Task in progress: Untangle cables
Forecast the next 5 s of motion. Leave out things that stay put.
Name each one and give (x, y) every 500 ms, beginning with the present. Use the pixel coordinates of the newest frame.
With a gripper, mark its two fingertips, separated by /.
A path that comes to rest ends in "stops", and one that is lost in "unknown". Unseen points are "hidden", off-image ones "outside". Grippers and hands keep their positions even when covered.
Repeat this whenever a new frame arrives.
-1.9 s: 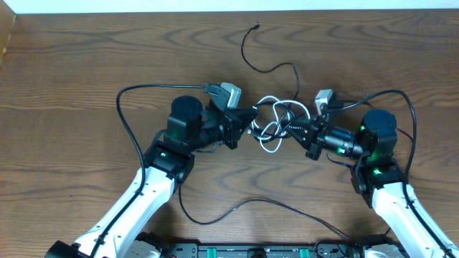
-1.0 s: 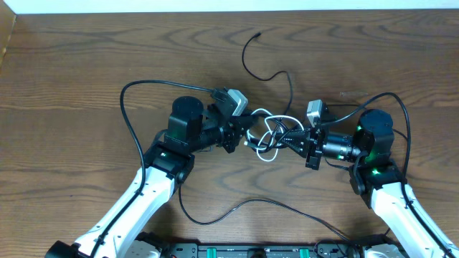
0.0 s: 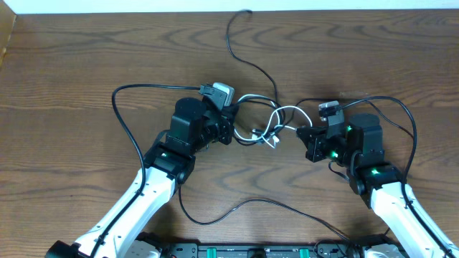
white cable: (268, 123) (261, 122) (260, 116) (273, 115) (265, 118) (258, 121) (258, 120) (260, 117) (267, 120) (270, 122) (260, 132)
short black cable: (257, 84) (246, 81) (240, 77) (253, 77) (246, 78) (239, 79) (239, 78) (241, 76) (250, 78) (250, 78) (245, 86)
robot's left gripper: (236, 105)/(237, 106) (233, 104)/(234, 105) (225, 97)/(226, 97) (251, 97)/(252, 97) (269, 108)/(269, 109) (241, 102)/(242, 102) (235, 91)/(236, 90) (240, 95)/(240, 94) (251, 97)/(252, 97) (251, 98)/(252, 98) (237, 105)/(238, 105)
robot's right gripper: (299, 130)/(299, 130) (296, 129)/(324, 130) (288, 133)/(313, 136) (287, 127)/(310, 131) (287, 123)/(310, 127) (295, 122)/(311, 126) (286, 133)/(303, 131) (264, 153)/(279, 133) (267, 148)/(279, 134) (268, 140)/(268, 140) (259, 146)/(259, 146)

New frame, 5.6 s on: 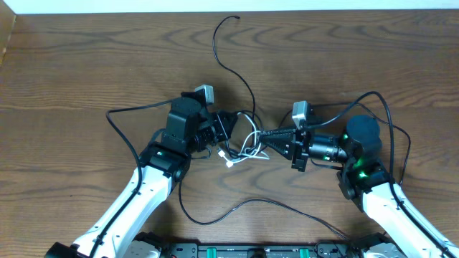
white cable: (247, 144) (254, 131) (259, 127) (263, 129) (257, 131) (256, 133) (260, 136) (265, 140) (255, 133) (246, 124) (247, 120)
short black cable: (239, 95) (242, 84) (245, 82) (247, 85) (250, 99) (251, 104) (251, 103) (250, 101) (241, 95) (231, 87) (232, 83)
robot's left gripper: (235, 115)/(236, 115) (241, 102)/(242, 102) (246, 98)/(247, 98) (248, 100)/(249, 99) (244, 110)/(245, 110) (241, 111)/(242, 111) (273, 120)/(274, 120) (258, 120)/(259, 121) (230, 113)/(231, 113) (199, 100)/(200, 99) (197, 94)/(198, 93)
robot's right gripper: (260, 139)/(261, 137) (262, 151)/(270, 138) (265, 159)/(275, 145) (261, 151)/(261, 151) (258, 150)/(258, 150) (257, 147)/(257, 147) (263, 128)/(263, 128) (266, 122)/(266, 122) (274, 127)/(274, 127) (279, 133)/(279, 133) (308, 139)/(308, 139)

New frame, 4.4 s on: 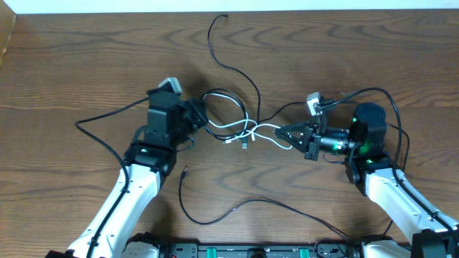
white cable: (245, 125) (247, 121) (248, 117) (256, 120) (278, 130) (302, 128) (313, 120) stops
short black cable: (231, 88) (232, 84) (233, 80) (240, 83) (253, 94) (247, 95) (227, 92) (228, 105) stops
long black cable: (301, 161) (302, 161) (302, 160) (304, 160) (307, 161) (304, 161) (298, 161) (294, 165) stops
robot's left gripper: (203, 101)/(204, 101) (197, 95)/(197, 95) (216, 76)/(217, 76) (244, 93)/(244, 93) (272, 111)/(273, 112) (248, 94)/(249, 94) (204, 82)/(204, 82) (203, 88)/(207, 88) (198, 96)/(211, 95) (207, 108)/(223, 110) (217, 121)/(236, 123)
robot's right gripper: (277, 132)/(277, 132) (303, 138)/(303, 138) (292, 128)/(314, 131) (274, 123)/(292, 114) (283, 123)/(306, 121) (338, 133)/(365, 151) (348, 133)/(373, 154) (323, 114)/(344, 124) (311, 119)/(332, 122) (310, 124)/(332, 124) (300, 130)/(323, 127)

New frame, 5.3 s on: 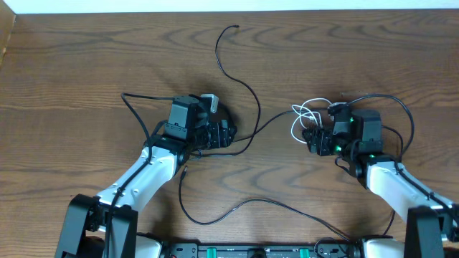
white cable: (311, 120) (304, 120) (325, 93) (345, 66) (369, 56) (397, 72) (413, 82) (446, 102) hidden hidden hidden
robot's left gripper: (216, 127)/(236, 128) (216, 128)/(235, 130) (216, 130)/(235, 131) (215, 131)/(235, 132) (215, 133)/(234, 134) (208, 140)/(228, 142) (204, 141)/(225, 143) (201, 141)/(222, 142) (197, 147)/(216, 148) (197, 143)/(216, 143) (198, 141)/(217, 140)
robot's right gripper: (305, 132)/(323, 131) (301, 113)/(301, 113) (316, 77)/(316, 77) (377, 6)/(377, 6) outside outside outside outside outside outside outside

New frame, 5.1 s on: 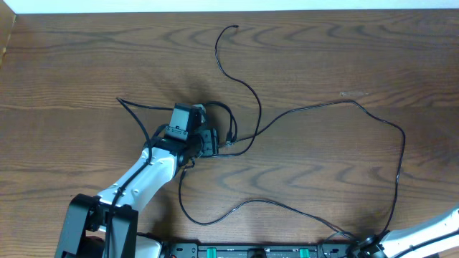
short black cable: (227, 107) (227, 107) (227, 107) (227, 107) (224, 106) (219, 105) (229, 86) (238, 74) (238, 72) (235, 72) (229, 74)
long black cable: (292, 162) (292, 162) (292, 162) (292, 162) (292, 162) (292, 162) (294, 156) (296, 150) stops
robot's left gripper: (199, 139)/(218, 138) (200, 133)/(220, 132) (178, 131)/(200, 124) (177, 133)/(200, 125) (177, 133)/(201, 125) (177, 137)/(200, 129) (177, 137)/(200, 129) (197, 123)/(218, 116) (238, 114)/(253, 105) (238, 105)/(251, 86) (233, 104)/(241, 91)
robot's right gripper: outside (381, 59)/(404, 60) (274, 87)/(295, 76) (241, 111)/(264, 106) (242, 116)/(248, 115) (242, 98)/(242, 98) (244, 4)/(244, 4) (242, 8)/(242, 8) (246, 5)/(246, 5) (239, 8)/(239, 8) (229, 14)/(229, 14)

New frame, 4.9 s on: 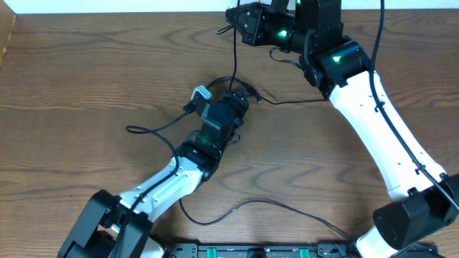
short black cable: (229, 74) (225, 73) (253, 66) (335, 70) (374, 74) (403, 77) (432, 93) (428, 90) stops
long black cable: (294, 152) (290, 153) (279, 160) (259, 165) (254, 164) (253, 164) (253, 163) (253, 163) (255, 163) (258, 162) (267, 160)
robot's left gripper: (233, 102)/(241, 89) (236, 101)/(236, 100) (183, 123)/(184, 122) (124, 137)/(124, 136) (120, 141)/(120, 140) (122, 144)/(122, 142) (124, 143)/(124, 142) (128, 142)/(128, 141) (129, 144)/(129, 143) (134, 143)/(135, 142) (163, 137)/(165, 136)
robot's right gripper: (229, 14)/(229, 14) (229, 14)/(229, 14) outside outside outside outside outside outside (416, 79)/(434, 81) (386, 124)/(412, 134) (406, 145)/(441, 159)

